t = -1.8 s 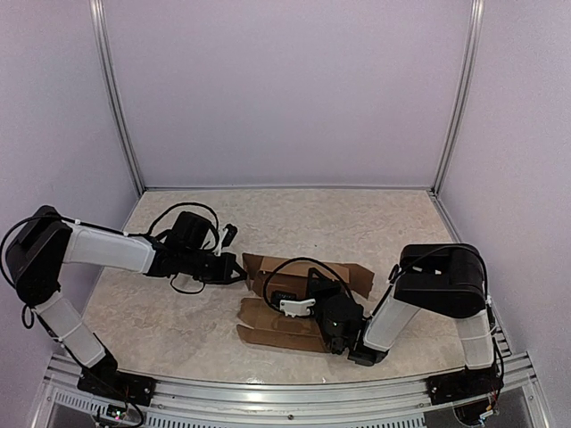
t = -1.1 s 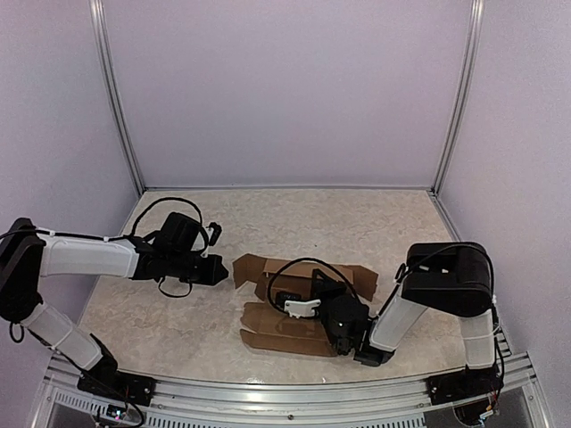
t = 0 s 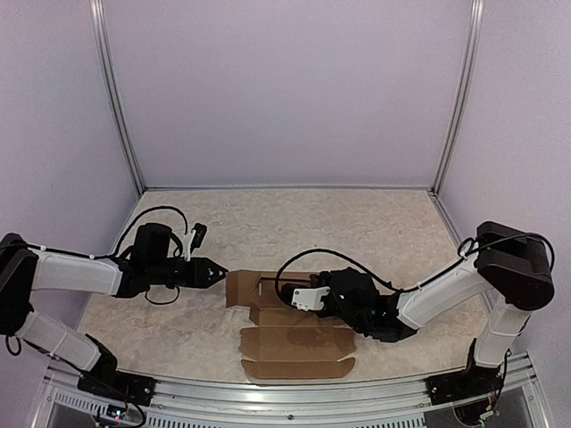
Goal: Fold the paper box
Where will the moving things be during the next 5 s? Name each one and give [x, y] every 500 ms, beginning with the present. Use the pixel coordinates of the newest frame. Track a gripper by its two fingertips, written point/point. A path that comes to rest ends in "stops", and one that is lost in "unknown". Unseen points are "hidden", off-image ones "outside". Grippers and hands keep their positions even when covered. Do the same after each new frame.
robot's left gripper: [219, 272]/[227, 273] [228, 276]/[234, 276] [235, 277]/[240, 276] [240, 279]/[244, 278] [243, 288]/[246, 287] [246, 295]/[249, 295] [246, 298]/[249, 297] [242, 300]/[246, 300] [225, 283]/[233, 285] [218, 274]/[224, 274] [234, 281]/[238, 281]

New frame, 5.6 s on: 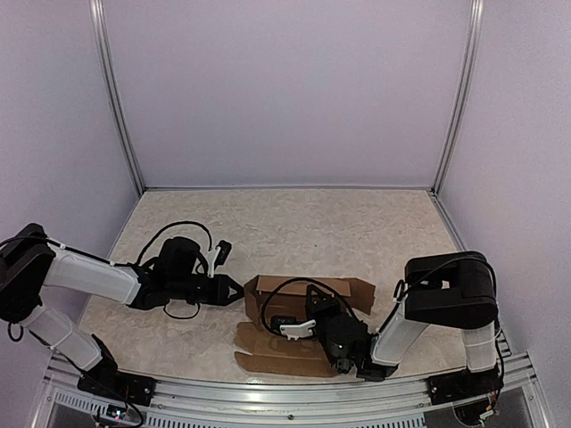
brown cardboard box: [300, 321] [301, 324] [302, 328] [303, 330] [305, 327] [306, 322] [304, 325] [304, 332] [300, 332] [296, 334] [295, 335]
robot's left gripper: [243, 292]/[246, 292] [236, 299]/[249, 302] [241, 305]/[255, 309] [247, 306]/[261, 312] [256, 302]/[271, 310] [258, 302]/[274, 310] [255, 298]/[271, 306] [261, 300]/[274, 307] [260, 299]/[269, 303] [265, 302]/[266, 302] [269, 293]/[270, 294]
robot's right gripper: [310, 289]/[310, 289] [311, 292]/[311, 292] [314, 295]/[314, 295] [314, 297]/[314, 296] [314, 297]/[314, 297] [316, 287]/[316, 287] [316, 299]/[316, 299] [315, 301]/[315, 300] [311, 301]/[311, 300] [302, 312]/[307, 298] [290, 317]/[312, 273]

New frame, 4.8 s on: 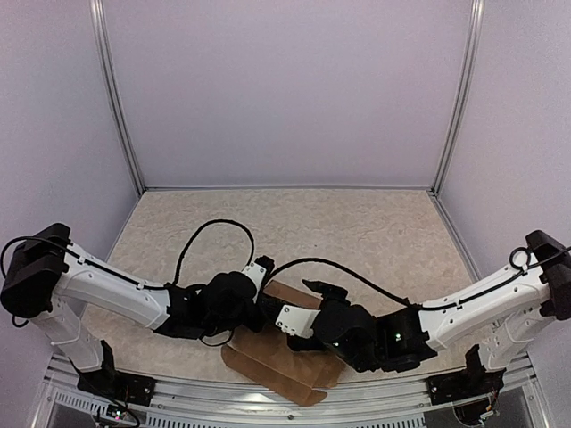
brown cardboard box: [294, 337] [298, 331] [308, 327] [312, 330] [314, 334] [316, 337] [317, 338] [317, 339] [320, 336] stops
robot's left gripper: [268, 298]/[269, 298] [277, 283]/[278, 284] [295, 274]/[296, 274] [296, 285]/[297, 286] [296, 287]/[298, 289] [296, 291]/[300, 295] [289, 293]/[298, 300] [291, 298]/[299, 303] [297, 294]/[298, 294] [290, 289]/[298, 294] [289, 284]/[300, 290]
robot's right gripper: [286, 321]/[304, 283] [318, 290]/[343, 254] [327, 262]/[328, 262] [316, 269]/[316, 269] [302, 269]/[302, 269] [293, 280]/[293, 280] stops

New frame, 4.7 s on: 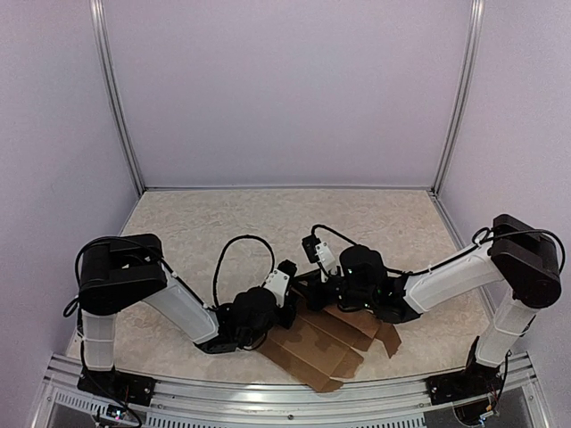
brown cardboard box: [320, 334] [319, 333] [319, 327] [312, 320] [306, 316] [304, 316] [302, 315] [305, 308] [306, 301] [305, 297] [302, 281]
robot's left gripper: [290, 286]/[299, 291] [293, 283]/[303, 288] [300, 286]/[301, 287] [279, 282]/[280, 283] [272, 282]/[273, 283] [270, 282]/[271, 283] [271, 283]/[272, 283] [275, 280]/[276, 280] [278, 278]/[280, 278] [274, 274]/[276, 274] [266, 254]/[267, 254]
robot's right gripper: [291, 283]/[291, 283] [291, 282]/[291, 282] [293, 281]/[293, 281] [323, 260]/[323, 260] [352, 275]/[352, 275] [353, 293]/[354, 293] [341, 288]/[341, 288] [333, 272]/[333, 272] [330, 266]/[330, 266] [343, 261]/[343, 261] [369, 262]/[369, 262]

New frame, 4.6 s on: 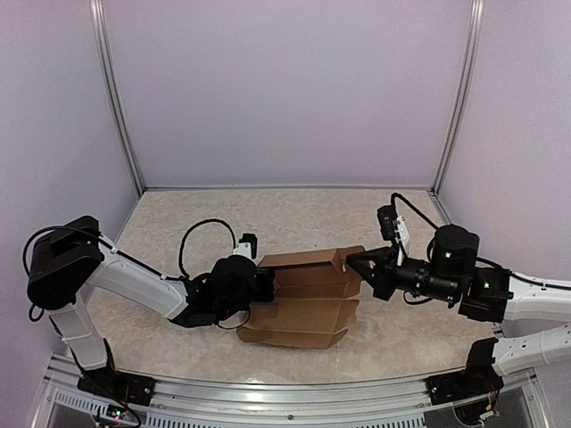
brown cardboard box: [304, 296] [301, 276] [298, 255] [296, 249] [295, 255] [292, 266] [280, 261] [271, 267] [265, 277] stops
robot's left gripper: [271, 273]/[272, 273] [267, 250]/[268, 249] [268, 237]/[269, 237] [269, 235]/[270, 235] [265, 236]/[266, 236] [257, 238]/[258, 238] [249, 232]/[250, 232] [230, 231]/[232, 231] [230, 237]/[231, 237] stops
robot's right gripper: [348, 259]/[348, 258] [371, 264]/[371, 264] [358, 256]/[358, 255] [342, 237]/[342, 237] [327, 238]/[328, 238] [328, 250]/[328, 250] [346, 251]/[346, 251] [367, 257]/[372, 248] [355, 252]/[366, 231] [335, 264]/[344, 243] [322, 266]/[331, 245]

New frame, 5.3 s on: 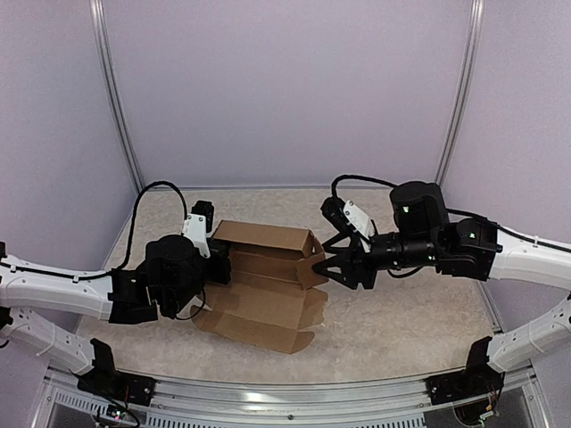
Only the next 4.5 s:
brown cardboard box: [262, 282] [260, 279] [259, 276] [257, 272] [256, 269] [256, 262] stops
robot's left gripper: [228, 239]/[229, 239] [225, 238]/[226, 238] [220, 241]/[221, 241] [219, 239]/[221, 239] [217, 237]/[218, 237] [216, 233]/[217, 233] stops
robot's right gripper: [314, 268]/[323, 248] [300, 268]/[313, 251] [290, 264]/[306, 249] [291, 250]/[304, 242] [292, 238]/[299, 235] [296, 226]/[299, 225] [291, 221]/[300, 217] [292, 216]/[300, 213] [296, 210]/[297, 210] [295, 210]/[296, 209]

